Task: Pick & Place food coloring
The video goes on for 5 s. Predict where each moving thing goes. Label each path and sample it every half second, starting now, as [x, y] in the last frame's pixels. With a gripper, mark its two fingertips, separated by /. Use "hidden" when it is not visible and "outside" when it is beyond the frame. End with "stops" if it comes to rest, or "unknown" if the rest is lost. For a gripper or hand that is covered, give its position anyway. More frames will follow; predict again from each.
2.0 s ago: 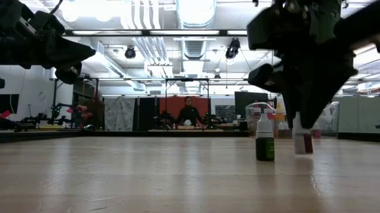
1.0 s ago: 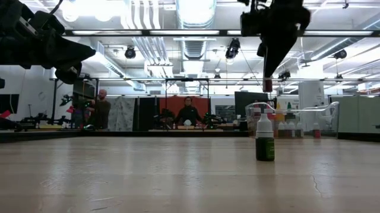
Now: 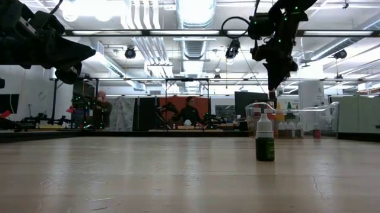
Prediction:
red food coloring bottle: [272, 92] [279, 104] [280, 113] [281, 122] [281, 127] [282, 130] stops
right gripper: [270, 91]/[273, 90] [276, 102]/[280, 101] [277, 111]/[282, 111] [278, 120]/[283, 120] [279, 124]/[284, 124] [280, 126]/[285, 126] [279, 126]/[285, 126] [278, 126]/[286, 126] [277, 118]/[286, 118] [272, 105]/[279, 105] [267, 95]/[272, 96]

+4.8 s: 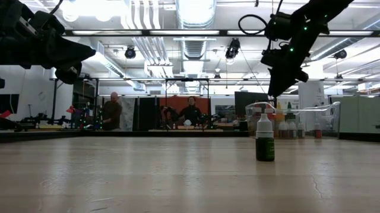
right gripper: [269, 97]/[275, 98] [265, 92]/[269, 93] [260, 87]/[262, 88] [269, 60]/[273, 61] [281, 32]/[284, 34] [263, 26]/[268, 28] [250, 28]/[261, 28] [246, 53]/[256, 51] [245, 87]/[263, 76] [250, 116]/[274, 107] [250, 137]/[276, 133]

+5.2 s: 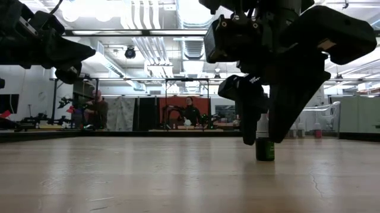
green food coloring bottle: [265, 138] [265, 138] [263, 138] [256, 116] [247, 92] [234, 87] [245, 87] [263, 91] [277, 94] [295, 98] [305, 102]
right gripper: [249, 144]/[275, 143] [250, 144]/[273, 143] [253, 143]/[269, 143] [249, 123]/[261, 121] [242, 97]/[247, 96] [231, 92]/[233, 90] [242, 91]/[245, 90] [260, 93]/[265, 92] [274, 94]/[280, 94] [291, 99]/[298, 99] [301, 103]/[308, 103]

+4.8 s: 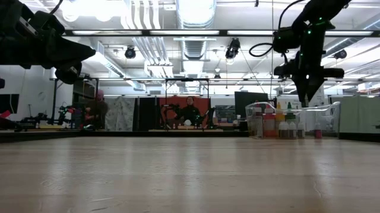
green food coloring bottle: [305, 101] [304, 104] [301, 101] [305, 99] [316, 99] [323, 106] [322, 114] [324, 116] stops
right gripper: [302, 102]/[309, 101] [300, 105]/[308, 105] [297, 102]/[305, 102] [302, 100]/[309, 100] [313, 100]/[320, 100] [320, 107]/[328, 107] [318, 115]/[326, 115] [320, 118]/[327, 117] stops

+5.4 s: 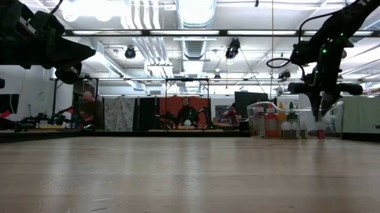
green food coloring bottle: [319, 115] [318, 116] [318, 118] [318, 119] [320, 120] [319, 119] [318, 118] [315, 109] [299, 100] [278, 95] [275, 89]
right gripper: [315, 117]/[323, 116] [315, 118]/[323, 117] [314, 119]/[322, 119] [315, 120]/[323, 120] [316, 121]/[324, 121] [316, 120]/[324, 120] [315, 120]/[322, 120] [312, 111]/[319, 111] [296, 101]/[303, 101] [275, 95]/[281, 96] [273, 89]/[278, 89]

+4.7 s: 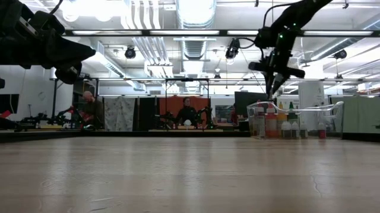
green food coloring bottle: [270, 94] [279, 85] [287, 83] [285, 84] [274, 80] [280, 87] [279, 99] [278, 110] [277, 117] [277, 121] [278, 123]
right gripper: [268, 94]/[273, 95] [277, 86]/[282, 86] [284, 85]/[290, 85] [282, 86]/[288, 86] [271, 81]/[277, 80] [278, 88]/[283, 88] [277, 100]/[282, 99] [276, 111]/[281, 111] [275, 118]/[280, 118] [275, 121]/[280, 121] [275, 123]/[281, 123]

